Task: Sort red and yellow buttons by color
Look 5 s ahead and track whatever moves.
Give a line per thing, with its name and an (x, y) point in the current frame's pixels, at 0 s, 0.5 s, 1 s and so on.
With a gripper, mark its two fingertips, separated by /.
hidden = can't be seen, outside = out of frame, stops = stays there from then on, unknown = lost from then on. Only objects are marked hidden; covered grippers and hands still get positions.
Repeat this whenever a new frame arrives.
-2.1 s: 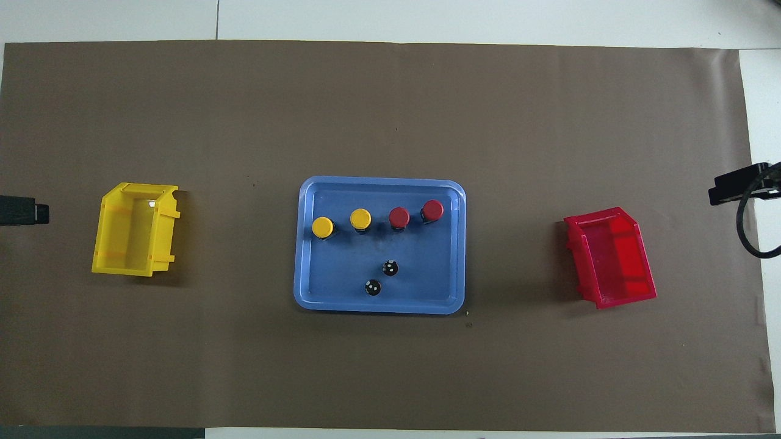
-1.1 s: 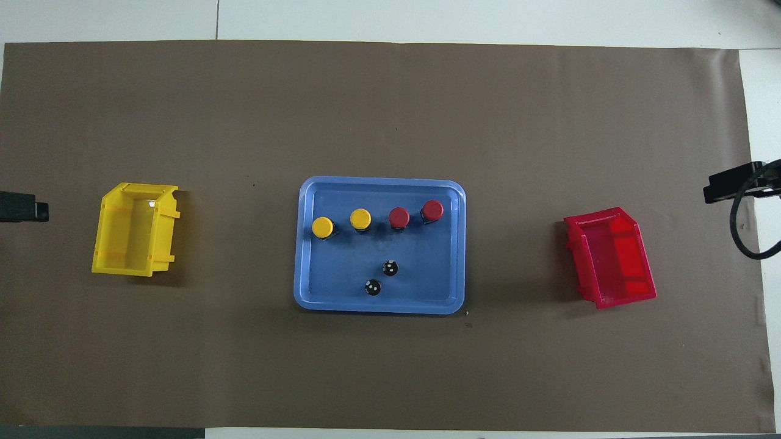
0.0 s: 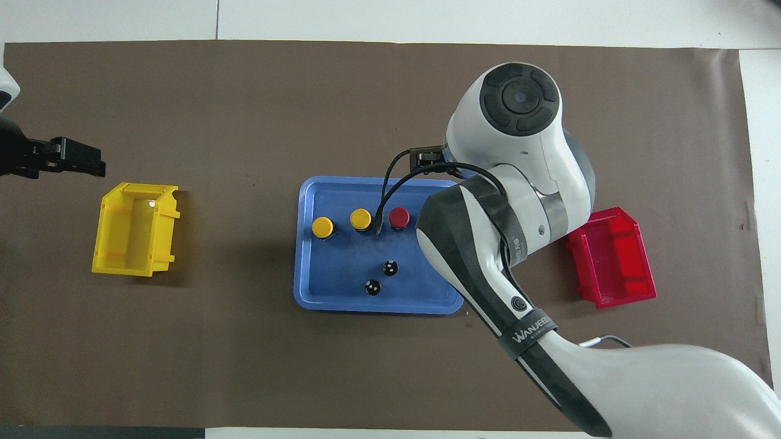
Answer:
red button: hidden (432, 211) hidden hidden hidden (512, 208) (600, 241) hidden hidden hidden hidden
robot's left gripper: (97, 168)/(34, 171) (181, 165)/(124, 171) (304, 194)/(254, 201) (336, 213)/(288, 221) (330, 218)/(292, 224) (333, 217)/(298, 224) (332, 220)/(301, 226) (343, 225)/(313, 231) (341, 224)/(312, 230) (334, 222)/(312, 227) (310, 211)/(290, 217)
robot's right gripper: (478, 166)/(428, 168) (459, 190)/(415, 193) (451, 201)/(415, 204) (447, 206)/(421, 208) (444, 205)/(424, 207) (596, 189)/(572, 192) (643, 237)/(621, 240) (636, 249)/(616, 252) (623, 264)/(603, 266) (623, 266)/(604, 269) (632, 264)/(601, 269)

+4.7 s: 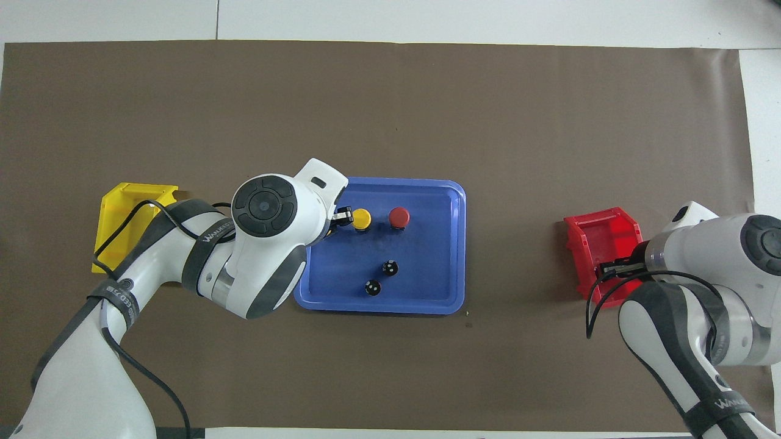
yellow button: hidden (227, 210) (139, 208) (95, 216) (110, 232) (121, 244) (126, 247) stops
red button: (399, 218) (396, 217) (395, 217) hidden hidden (395, 217) hidden hidden (564, 202) hidden hidden
robot's left gripper: (331, 221)/(311, 226) (282, 204)/(260, 211) (124, 200)/(98, 204) (99, 203)/(75, 205) (114, 232)/(93, 233) (124, 238)/(104, 238) (132, 242)/(112, 243) (133, 243)/(113, 243) stops
robot's right gripper: (625, 266)/(602, 269) (641, 258)/(609, 263) (636, 208)/(599, 215) (437, 167)/(401, 167) (409, 183)/(377, 184) (409, 205)/(378, 206) (408, 215)/(378, 215) (406, 212)/(389, 212) (548, 191)/(528, 192) (628, 216)/(609, 218) (622, 228)/(604, 230)

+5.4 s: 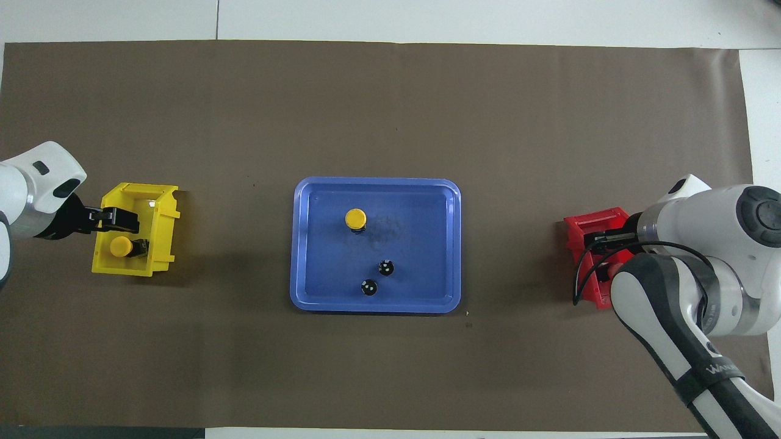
yellow button: (355, 220) (355, 220) (355, 220) hidden hidden hidden (346, 207) (254, 176) (153, 169) (116, 189) (126, 205)
robot's left gripper: (132, 226)/(89, 227) (268, 214)/(216, 226) (365, 220)/(319, 234) (374, 211)/(331, 224) (371, 210)/(338, 221) (364, 213)/(346, 219) (352, 197)/(333, 205) (251, 164)/(230, 171) (152, 158)/(130, 163) (117, 181)/(96, 185) (130, 198)/(109, 202)
robot's right gripper: (612, 239)/(595, 241) (611, 238)/(594, 240) (617, 239)/(590, 242) (628, 230)/(596, 235) (681, 207)/(627, 214) (762, 200)/(694, 206) outside/(722, 196) outside/(718, 197) outside/(720, 199) outside/(727, 200) outside/(728, 201)

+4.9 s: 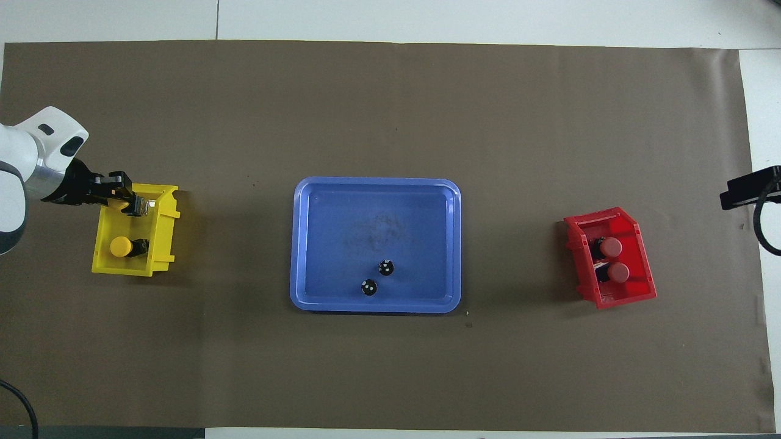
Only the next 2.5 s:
robot's left gripper: (128, 196)/(108, 199) (134, 199)/(114, 202) (141, 201)/(122, 205) (142, 200)/(120, 204) (139, 193)/(111, 198) (134, 181)/(86, 187)

